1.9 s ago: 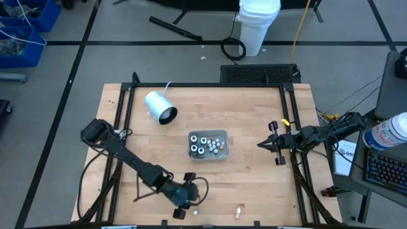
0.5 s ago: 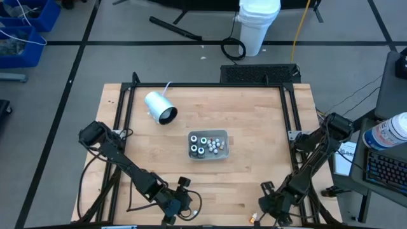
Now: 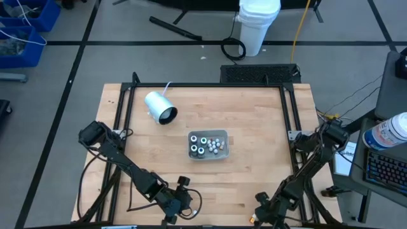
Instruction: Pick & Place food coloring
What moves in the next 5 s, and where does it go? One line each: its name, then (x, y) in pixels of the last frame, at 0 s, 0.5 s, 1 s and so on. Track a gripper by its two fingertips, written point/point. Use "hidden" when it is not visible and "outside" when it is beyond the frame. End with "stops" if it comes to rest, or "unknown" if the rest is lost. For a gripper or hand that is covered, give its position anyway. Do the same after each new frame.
orange food coloring bottle: (253, 219) (252, 216) (250, 214) (252, 215) (251, 217) (251, 217) (250, 217) (249, 214) (247, 200) hidden hidden
robot's left gripper: (193, 200)/(191, 208) (193, 200)/(191, 208) (193, 200)/(191, 208) (194, 199)/(192, 206) (194, 198)/(192, 206) (194, 198)/(192, 206) (194, 198)/(192, 206) (194, 198)/(192, 206) (193, 198)/(191, 206) (181, 203)/(180, 211) (176, 207)/(174, 215)
robot's right gripper: (267, 224)/(267, 224) (255, 222)/(255, 222) (254, 222)/(254, 222) (258, 216)/(255, 212) (256, 214)/(250, 207) (256, 220)/(250, 213) (253, 220)/(249, 214) (252, 216)/(250, 214) (248, 193)/(247, 192) (229, 164)/(227, 163) (221, 139)/(219, 138)

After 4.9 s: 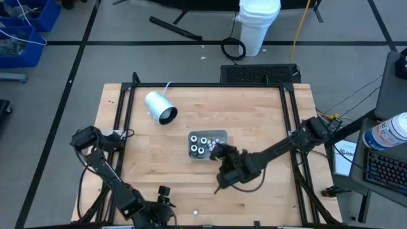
robot's left gripper: (177, 207)/(175, 215) (175, 200)/(174, 207) stops
robot's right gripper: (220, 144)/(218, 144) (222, 136)/(220, 136) (222, 145)/(220, 146) (221, 148)/(219, 149) (220, 151)/(218, 152) (221, 151)/(219, 152) (221, 153)/(219, 154) stops

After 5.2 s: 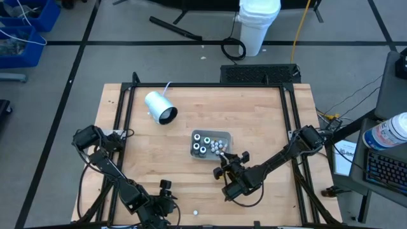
robot's left gripper: (178, 200)/(177, 207) (178, 200)/(177, 207) (178, 200)/(177, 207) (179, 198)/(178, 206) (181, 195)/(180, 203) (186, 193)/(185, 200) (194, 208)/(193, 216) (195, 212)/(193, 221) (198, 218)/outside (201, 209)/(195, 221) (201, 210)/(195, 223)
robot's right gripper: (224, 154)/(221, 156) (225, 156)/(221, 158) (225, 150)/(221, 151) (242, 157)/(242, 156) (248, 153)/(248, 153) (251, 150)/(251, 150) stops

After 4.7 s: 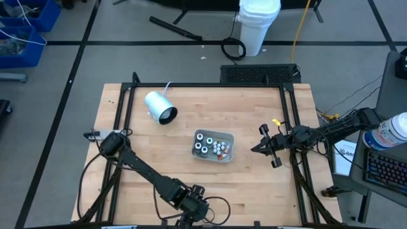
robot's left gripper: (200, 209)/(195, 222) (201, 209)/(195, 222) (201, 208)/(194, 221) (201, 209)/(195, 221) (199, 213)/(196, 218) (196, 210)/(193, 213) (214, 169)/(213, 173) (231, 154)/(230, 158) (231, 140)/(230, 143) stops

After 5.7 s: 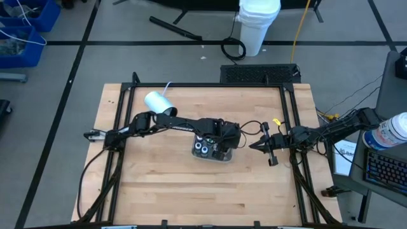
robot's left gripper: (230, 141)/(228, 147) (232, 134)/(228, 144) (190, 151)/(189, 153) (170, 142)/(170, 143) (158, 145)/(158, 146) stops
robot's right gripper: (249, 147)/(249, 147) (249, 146)/(249, 146) (249, 150)/(249, 150) (250, 150)/(250, 150) (251, 148)/(251, 148) (254, 147)/(254, 147) (256, 146)/(256, 146) (257, 143)/(257, 143) stops

